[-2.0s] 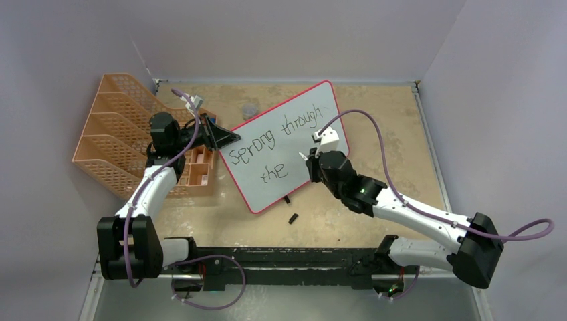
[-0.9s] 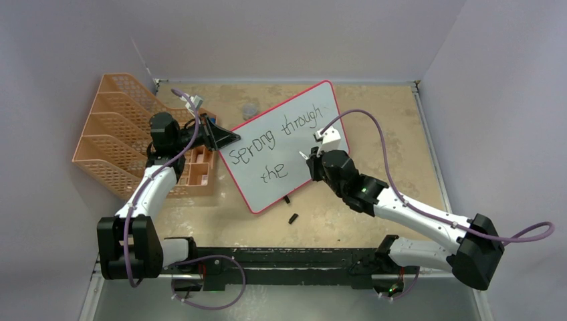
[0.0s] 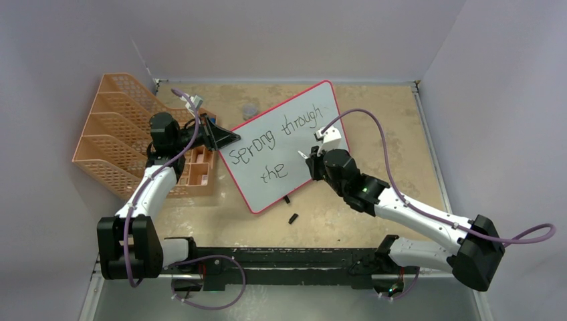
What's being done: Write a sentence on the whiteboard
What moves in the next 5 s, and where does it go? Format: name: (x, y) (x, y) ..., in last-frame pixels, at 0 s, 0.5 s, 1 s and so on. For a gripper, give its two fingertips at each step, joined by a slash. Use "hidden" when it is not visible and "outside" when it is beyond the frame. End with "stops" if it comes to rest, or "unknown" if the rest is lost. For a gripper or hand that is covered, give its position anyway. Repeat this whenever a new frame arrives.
white marker pen: (307, 159) (307, 160) (306, 161) (305, 161) (304, 162) (302, 162) (300, 166) (300, 170) (306, 171) stops
robot's right gripper: (308, 158)/(309, 158) (308, 160)/(309, 160) (307, 161)/(308, 161) (306, 161)/(307, 161) (305, 161)/(306, 161) (303, 163)/(304, 162) (301, 167)/(302, 166) (301, 169)/(302, 168) (307, 171)/(308, 170) stops

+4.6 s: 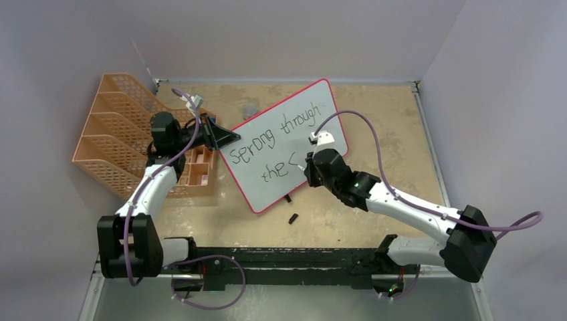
white marker pen: (307, 171) (307, 169) (307, 166) (307, 164) stops
robot's right gripper: (306, 170)/(307, 170) (304, 172)/(305, 172) (302, 174)/(303, 174) (307, 164)/(308, 164) (307, 163)/(308, 162) (305, 164)/(306, 164) (305, 164)/(306, 164) (312, 159)/(313, 159) stops

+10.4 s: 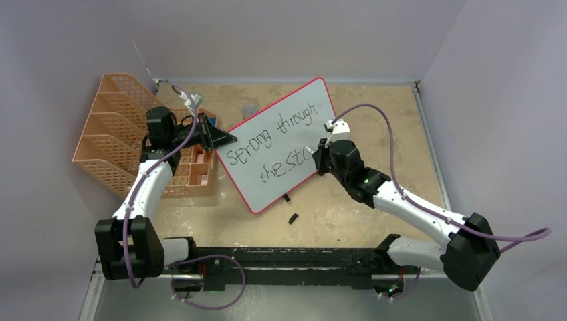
white marker pen: (315, 153) (314, 154) (313, 155) (315, 156) (318, 157) (317, 159) (317, 162) (317, 164) (317, 163) (319, 157) (324, 147)
robot's right gripper: (315, 153)/(316, 153) (314, 154)/(315, 154) (313, 155)/(314, 155) (316, 153)/(317, 153) (317, 155)/(318, 155) (317, 160)/(318, 159) (316, 162)/(317, 162) (316, 163)/(317, 163) (315, 164)/(316, 164) (319, 157)/(320, 157) (324, 146)/(325, 146)

